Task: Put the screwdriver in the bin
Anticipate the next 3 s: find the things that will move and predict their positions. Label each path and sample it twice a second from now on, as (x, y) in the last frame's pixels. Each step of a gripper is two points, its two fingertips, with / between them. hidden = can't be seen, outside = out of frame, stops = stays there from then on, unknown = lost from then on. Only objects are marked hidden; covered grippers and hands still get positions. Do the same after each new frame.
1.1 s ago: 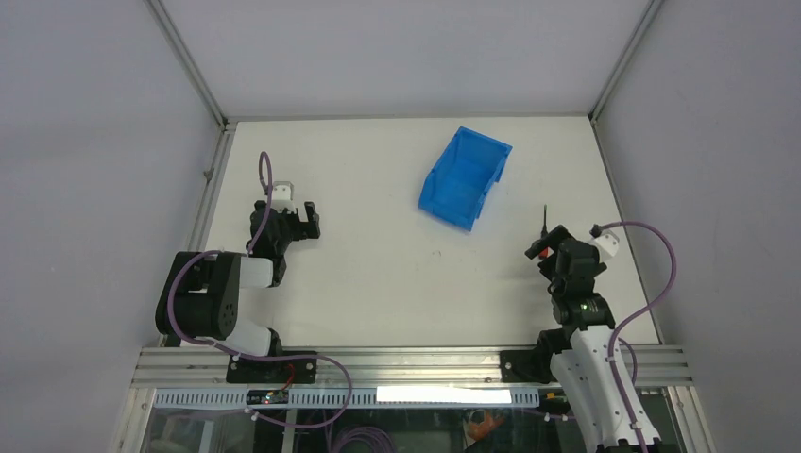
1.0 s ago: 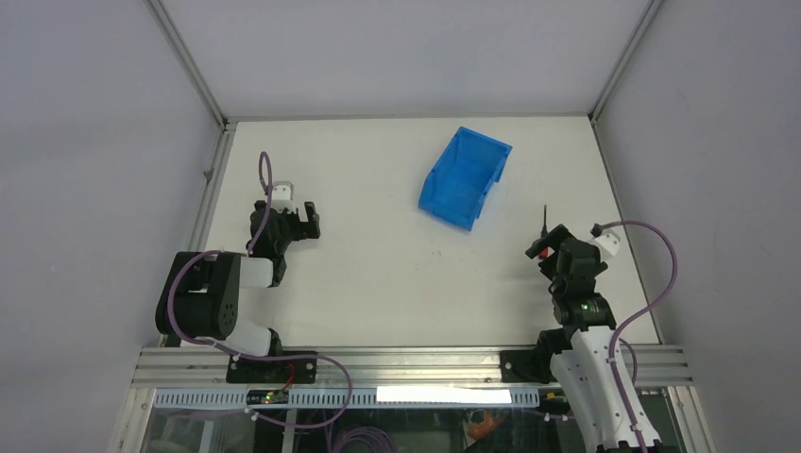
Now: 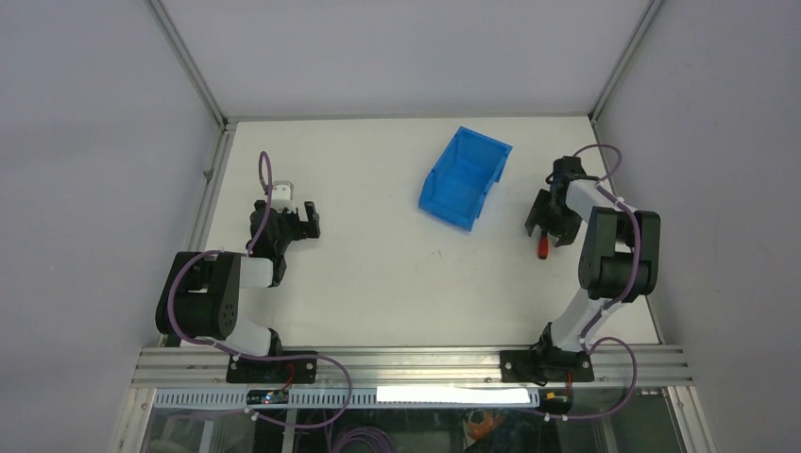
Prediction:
red-handled screwdriver: (544, 233) (544, 236) (564, 174) (503, 161) (463, 175) (462, 188) (463, 189)
robot's right gripper: (532, 235)/(556, 245) (544, 241)/(544, 241) (567, 174)/(568, 174) (483, 157)/(484, 157) (461, 179)/(461, 179) (459, 190)/(465, 192) (449, 158)/(481, 165)

